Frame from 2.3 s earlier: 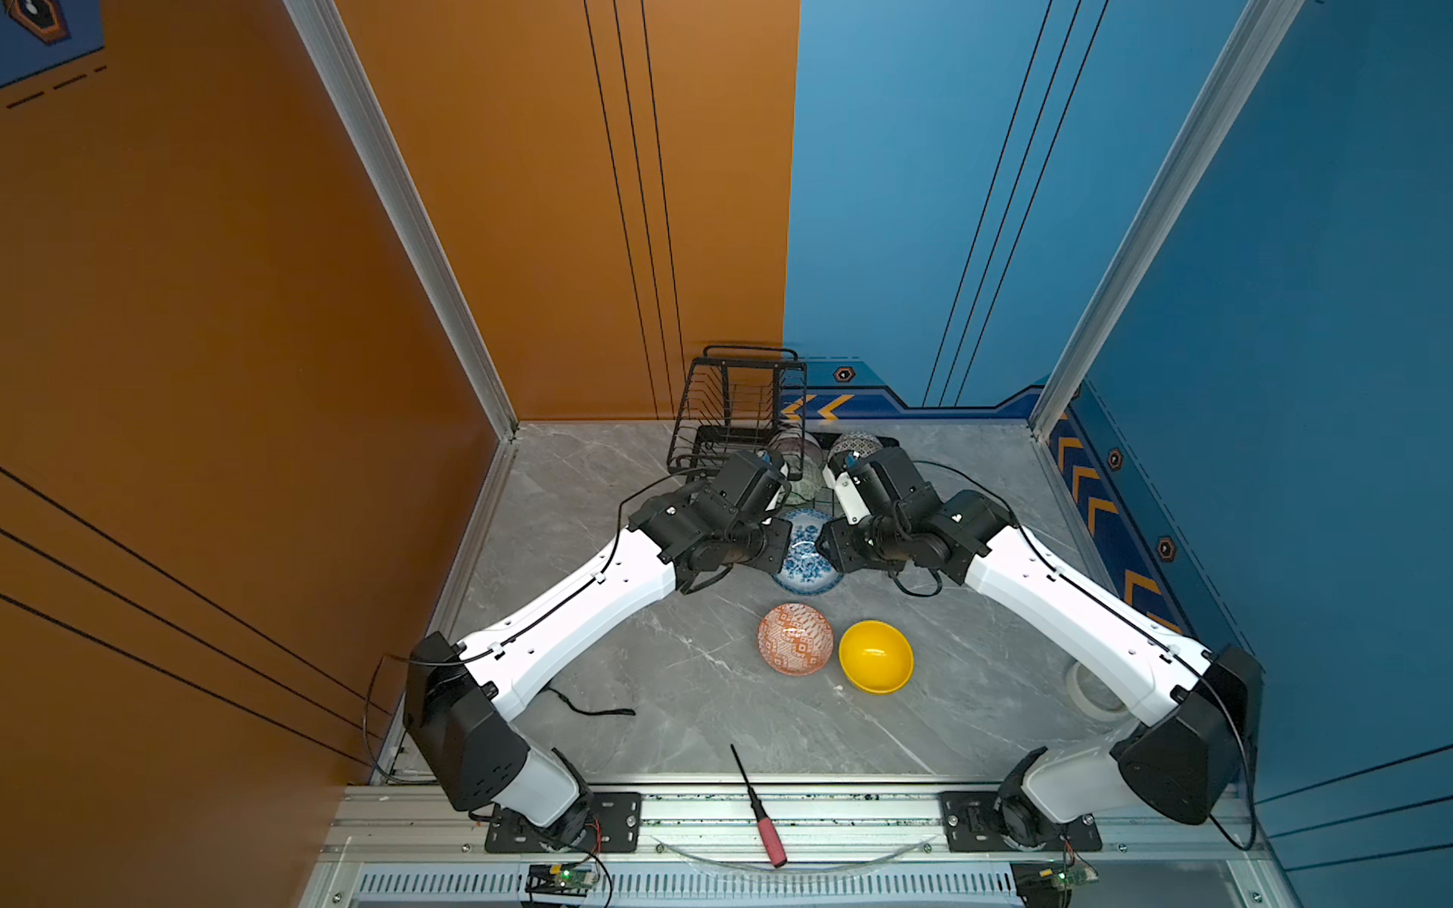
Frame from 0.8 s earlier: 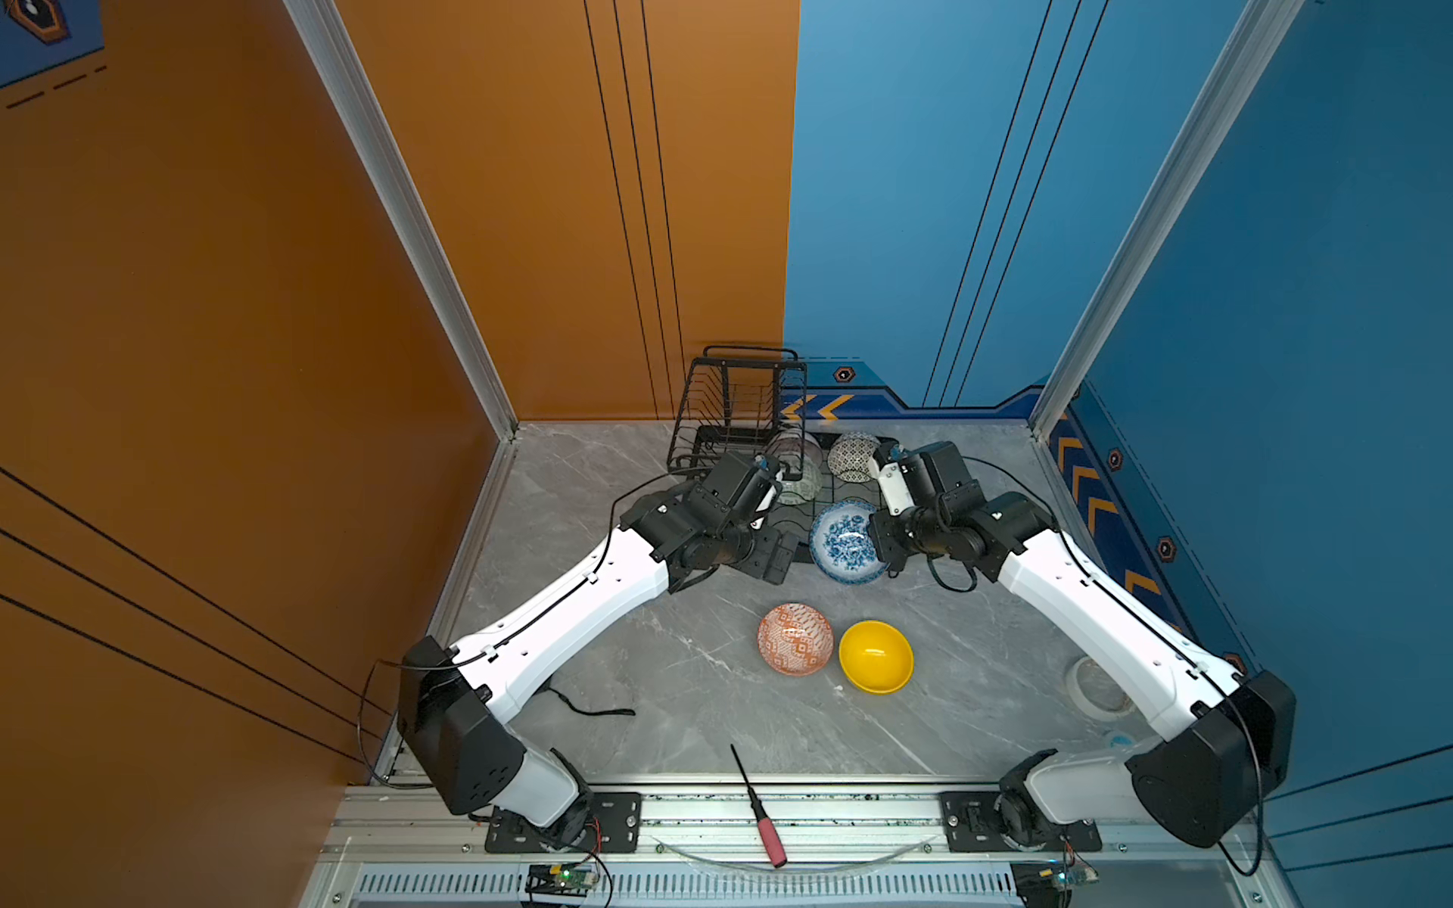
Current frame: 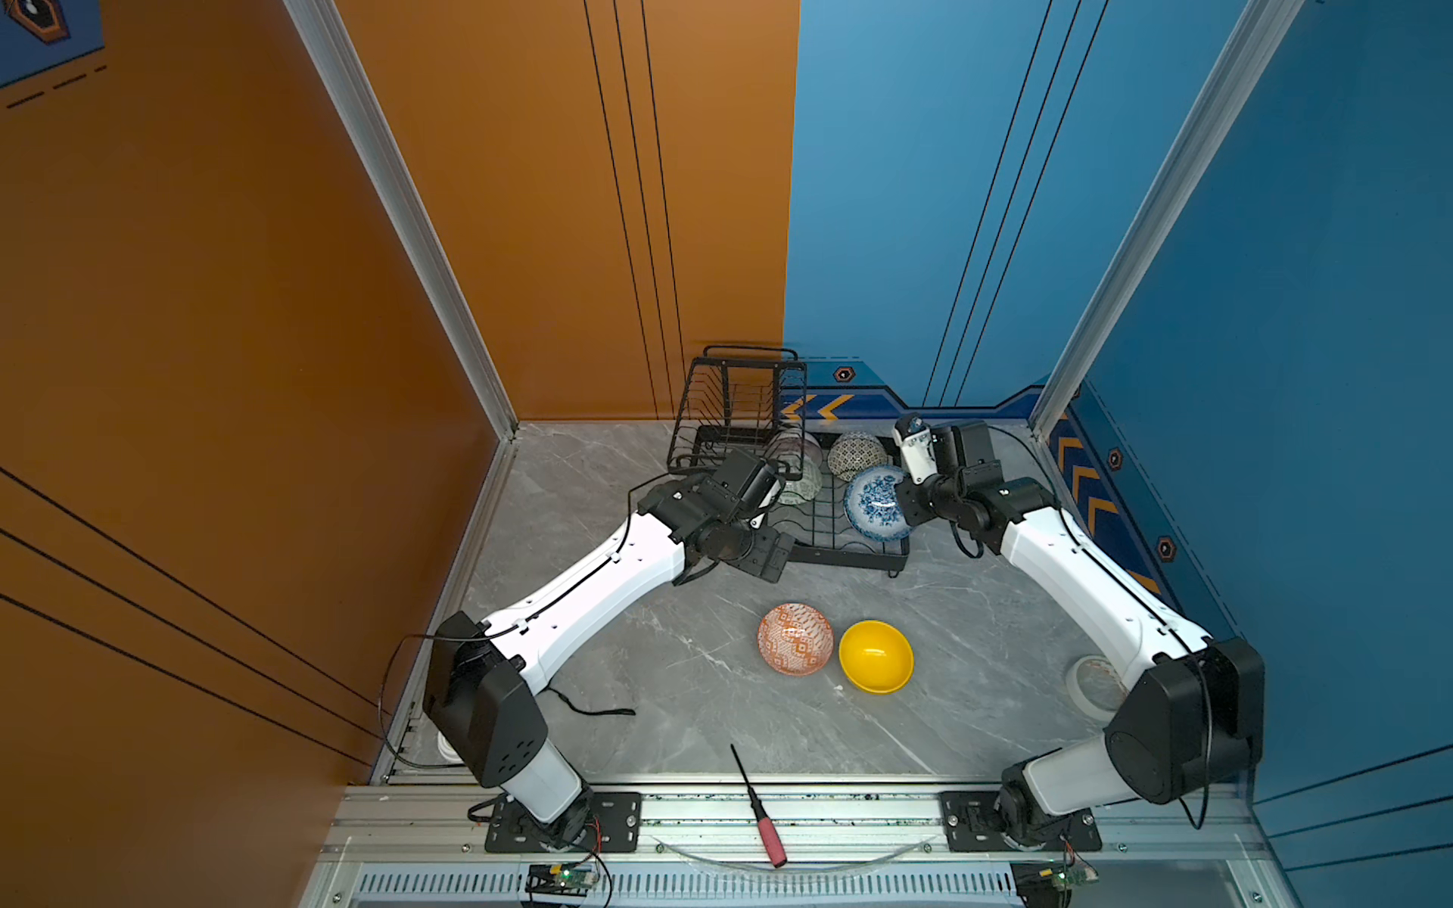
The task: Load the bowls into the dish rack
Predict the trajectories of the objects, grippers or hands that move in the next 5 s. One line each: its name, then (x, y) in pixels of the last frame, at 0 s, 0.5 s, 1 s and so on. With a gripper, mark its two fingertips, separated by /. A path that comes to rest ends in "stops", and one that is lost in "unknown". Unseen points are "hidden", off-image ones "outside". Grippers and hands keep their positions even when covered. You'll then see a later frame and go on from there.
blue and white patterned bowl: (881, 502) (876, 474) (861, 479) stops
right gripper: (897, 497)/(906, 502) (885, 477)/(894, 481) (853, 483)/(862, 487) (842, 479)/(851, 484) (841, 484)/(850, 488) (839, 493)/(848, 498) (841, 496)/(850, 501) (842, 494)/(851, 501) (843, 492)/(851, 508) (845, 490)/(849, 515) (845, 492)/(850, 520)

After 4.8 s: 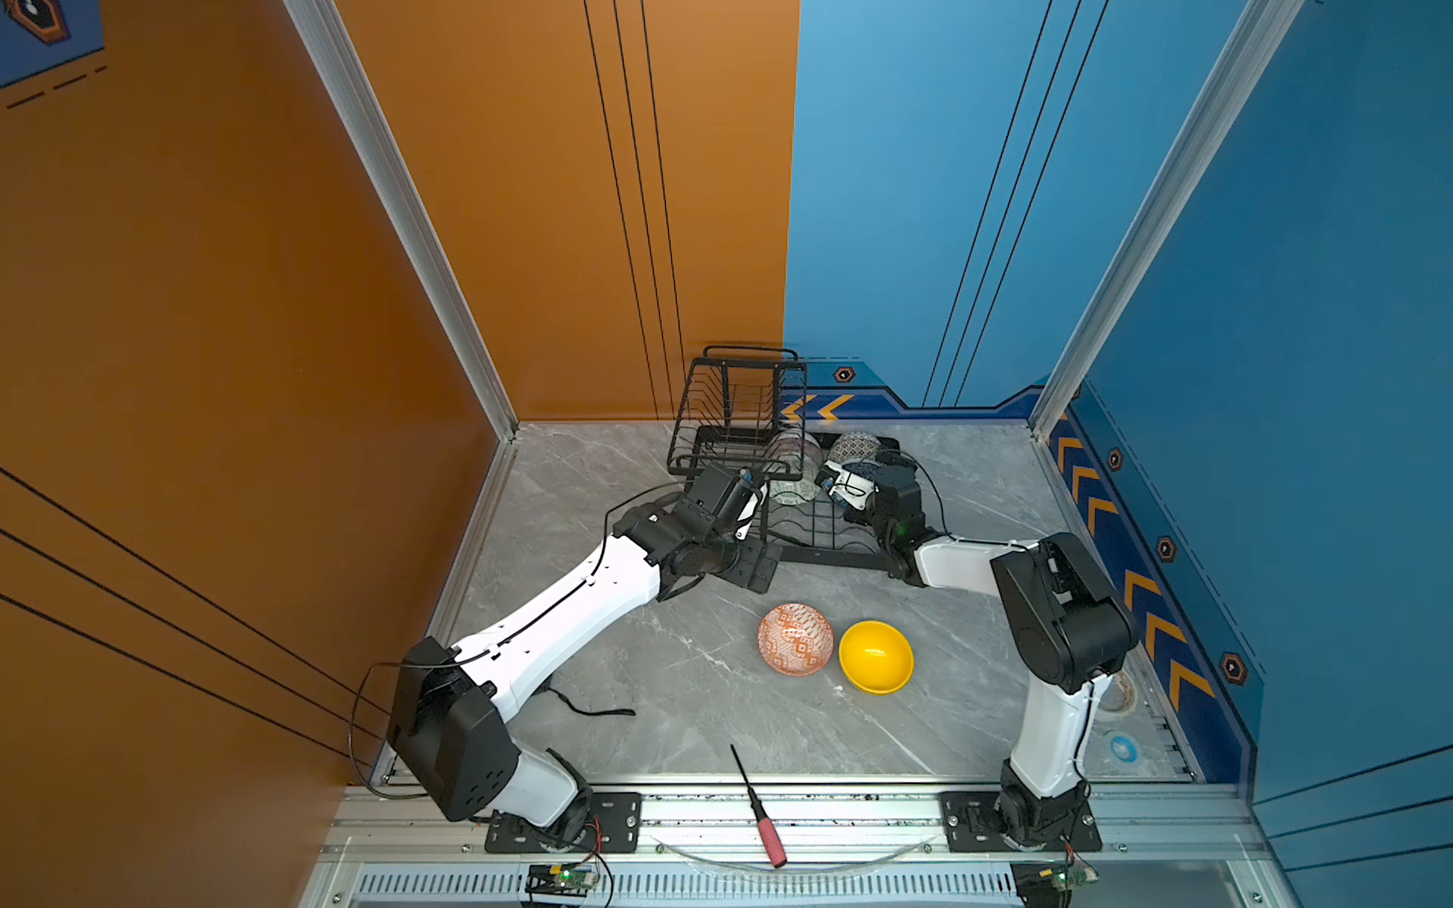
left gripper: (779, 549)/(763, 592) (775, 551)/(760, 594) (772, 552)/(756, 597) (772, 552)/(756, 597) (770, 552)/(754, 595) (769, 558)/(753, 601) (764, 589)/(746, 634) (779, 607)/(763, 653) (791, 620)/(775, 663) stops
right gripper: (845, 490)/(849, 518) (846, 495)/(851, 522) (851, 502)/(858, 529) (856, 513)/(876, 540) (865, 518)/(888, 556) (870, 525)/(890, 564) stops

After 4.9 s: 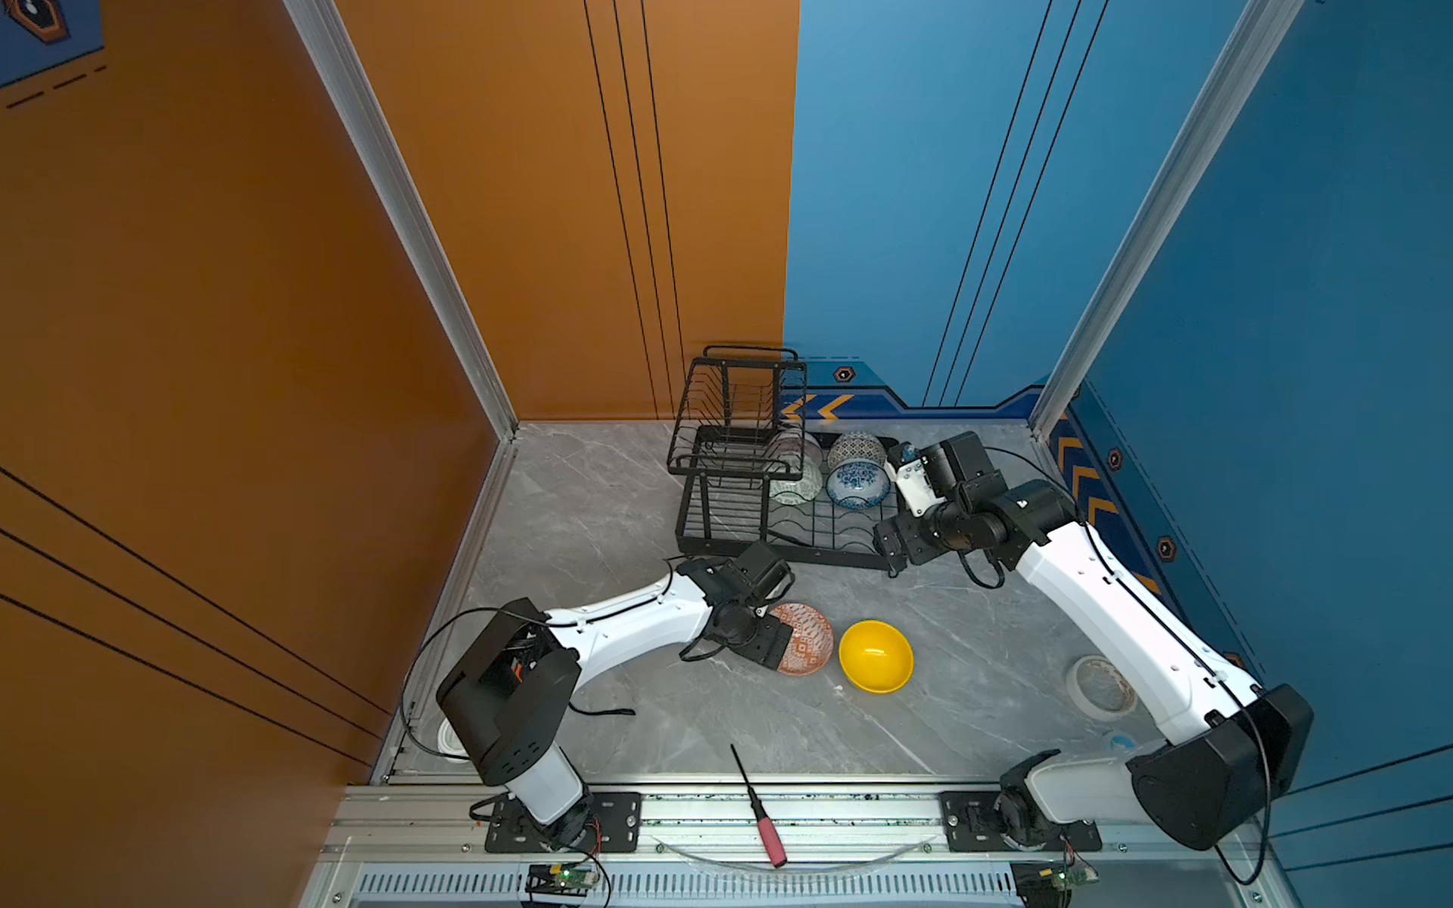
red and white patterned bowl: (795, 638) (795, 638) (795, 638) (792, 639) (782, 624) (776, 597) (778, 580) (785, 570) (791, 560) stops
left gripper: (792, 627)/(776, 667) (789, 619)/(773, 653) (782, 621)/(770, 640) (778, 622)/(767, 636) (769, 606)/(757, 618) (759, 585)/(749, 593) (760, 572)/(751, 578) (768, 564)/(759, 569) (775, 556)/(766, 560) stops
right gripper: (874, 527)/(890, 567) (876, 527)/(892, 567) (880, 527)/(894, 567) (881, 527)/(894, 567) (879, 527)/(894, 567) (865, 528)/(883, 569) (846, 532)/(864, 571) (826, 538)/(843, 574) (806, 544)/(822, 576) (807, 546)/(820, 566) (815, 547)/(824, 554)

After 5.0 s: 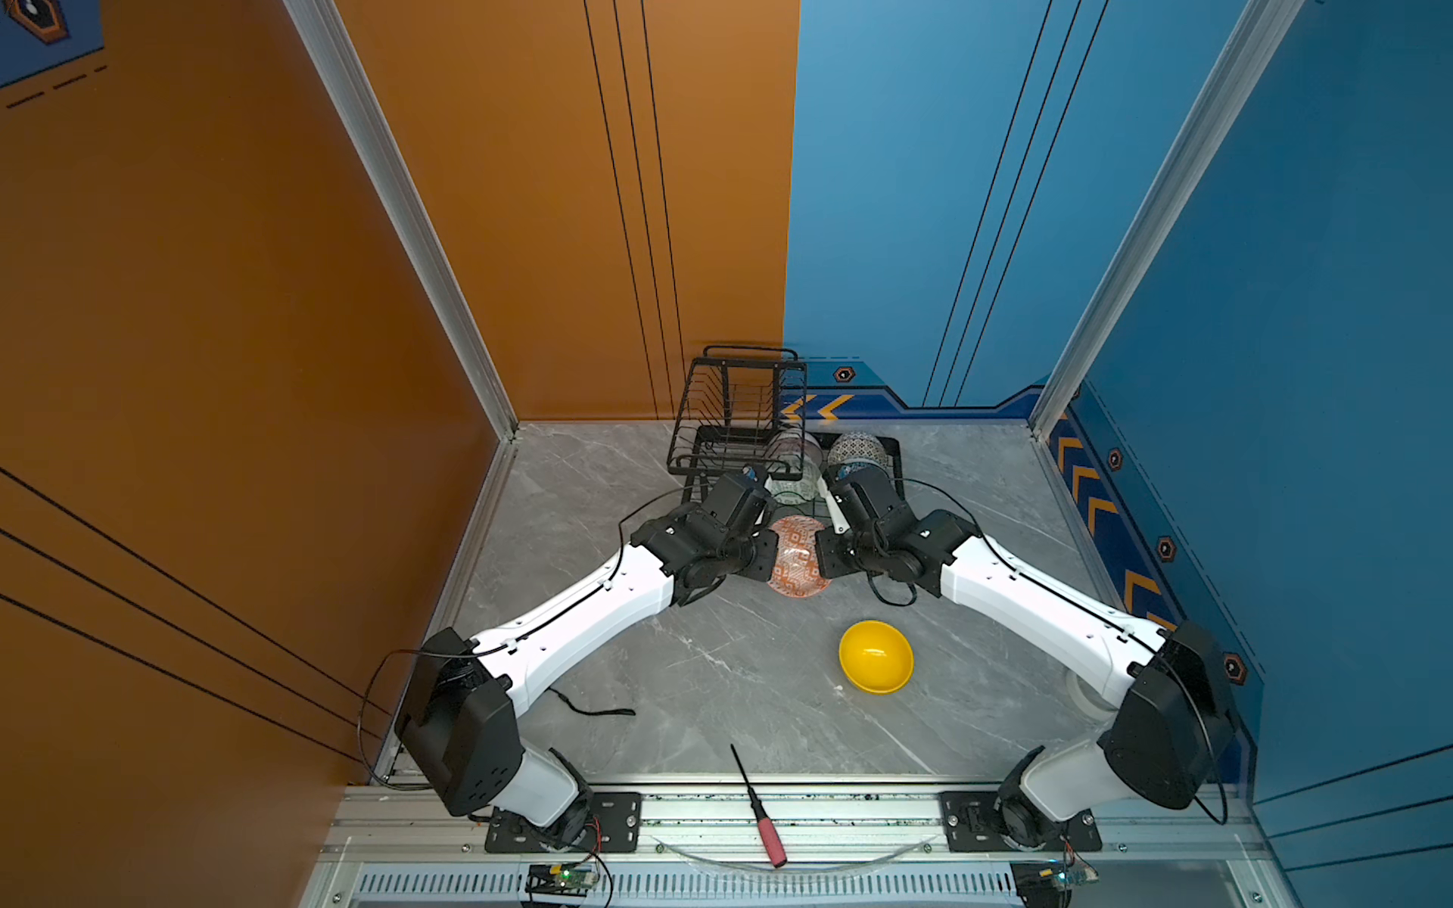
red and white patterned bowl: (797, 556) (818, 541) (847, 538) (839, 525) (827, 520) (820, 517) (816, 514) (807, 512) (795, 509) stops
left gripper: (779, 552)/(770, 556) (787, 535)/(778, 575) (769, 527)/(760, 570) stops
right gripper: (815, 547)/(824, 554) (836, 536)/(845, 543) (857, 538)/(866, 545) (837, 530)/(846, 536) (823, 522)/(832, 527) (815, 516)/(824, 520) (812, 512)/(821, 517) (804, 509)/(814, 514) (795, 507)/(804, 511) stops

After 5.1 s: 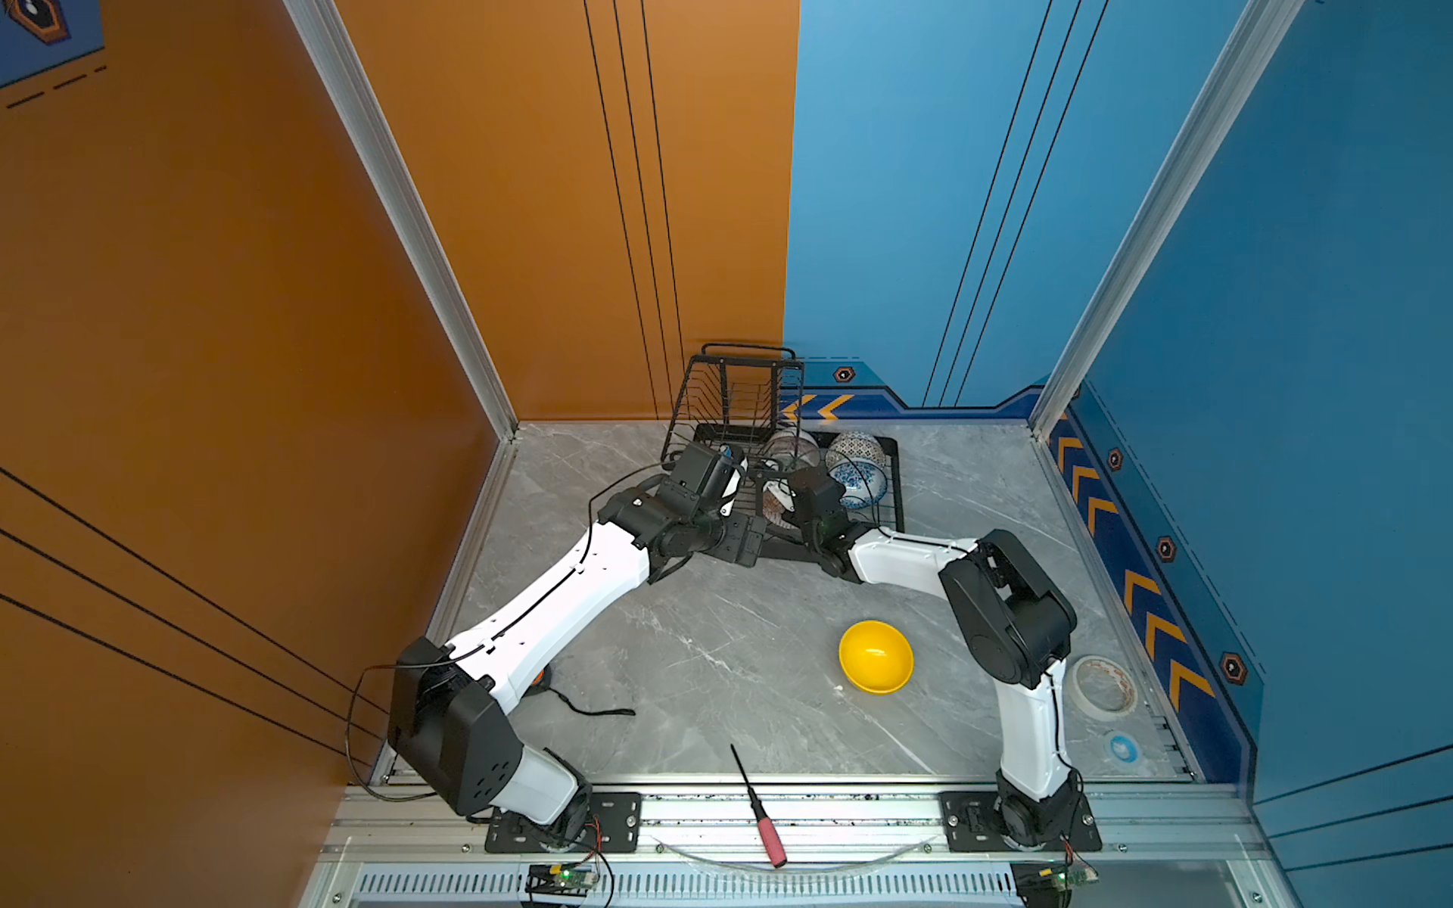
left gripper: (763, 522)/(751, 565) (763, 522)/(751, 565) (763, 524)/(751, 567) (763, 527)/(751, 572) (763, 527)/(751, 572) (763, 527)/(751, 572) (763, 527)/(751, 572) (763, 527)/(751, 572) (761, 531)/(749, 574) (756, 533)/(745, 577) (804, 569)/(787, 613)
right gripper: (785, 508)/(795, 513) (785, 511)/(795, 518) (788, 513)/(795, 527) (788, 513)/(792, 536) (788, 515)/(792, 540) (788, 515)/(792, 542) (790, 515)/(795, 545) (797, 518)/(801, 549) (808, 531)/(817, 565) (845, 540)/(869, 567) (857, 504)/(875, 539)

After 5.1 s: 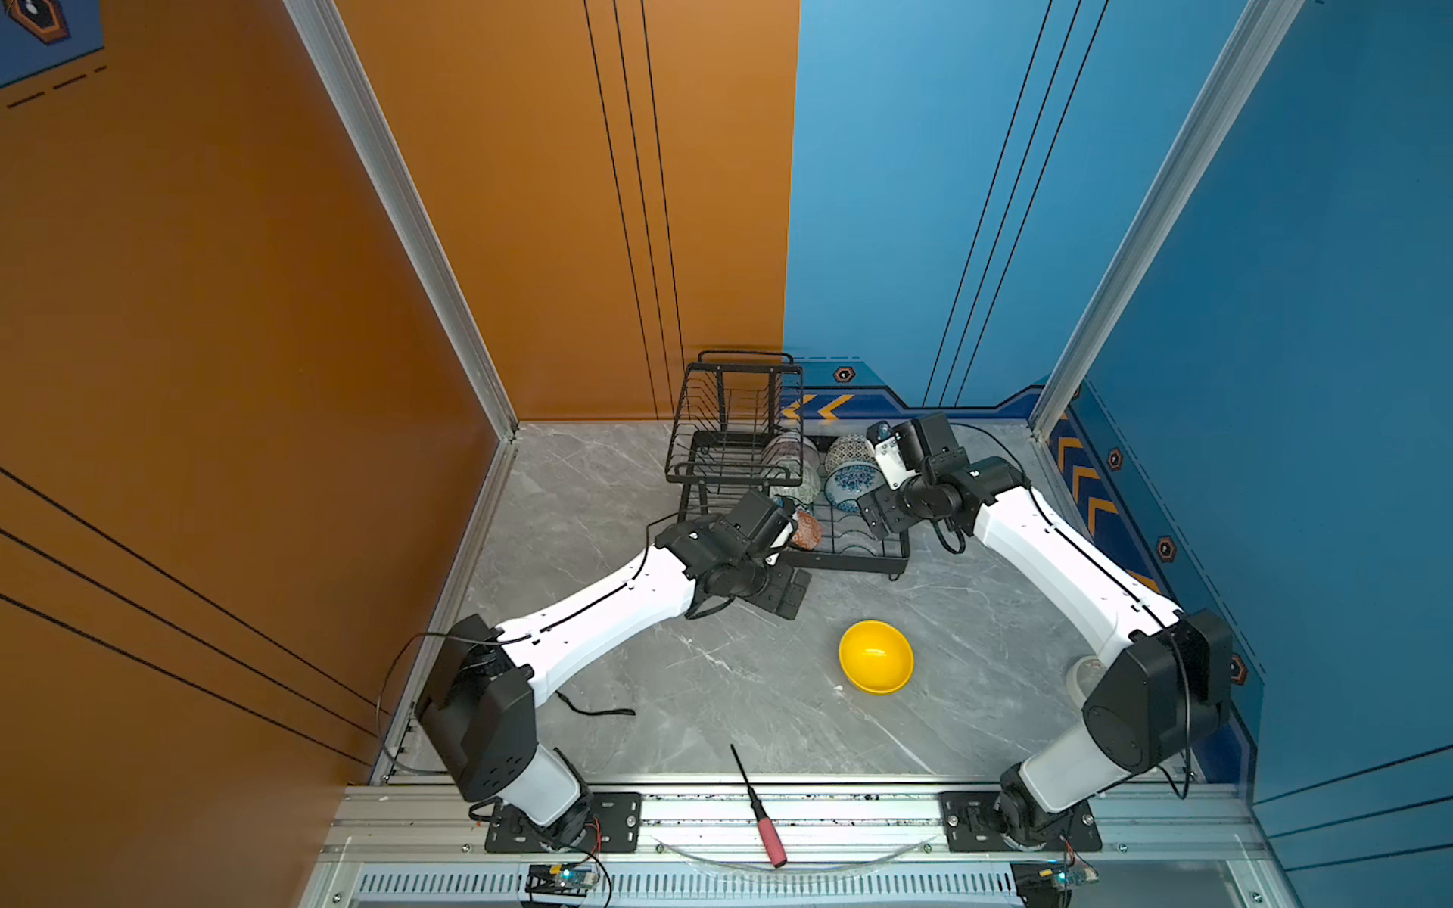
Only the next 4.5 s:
yellow bowl: (876, 656) (876, 656) (876, 656) (876, 656) (872, 665) (863, 663) (846, 631) (838, 599) (836, 561) (838, 535)
left gripper: (810, 574)/(792, 617) (867, 608)/(847, 649) (872, 622)/(851, 661) (868, 633)/(853, 652) (863, 642)/(854, 649) (856, 640)/(847, 647) (835, 613)/(826, 619) (827, 584)/(818, 590) (824, 551)/(815, 556) (826, 530)/(817, 535)

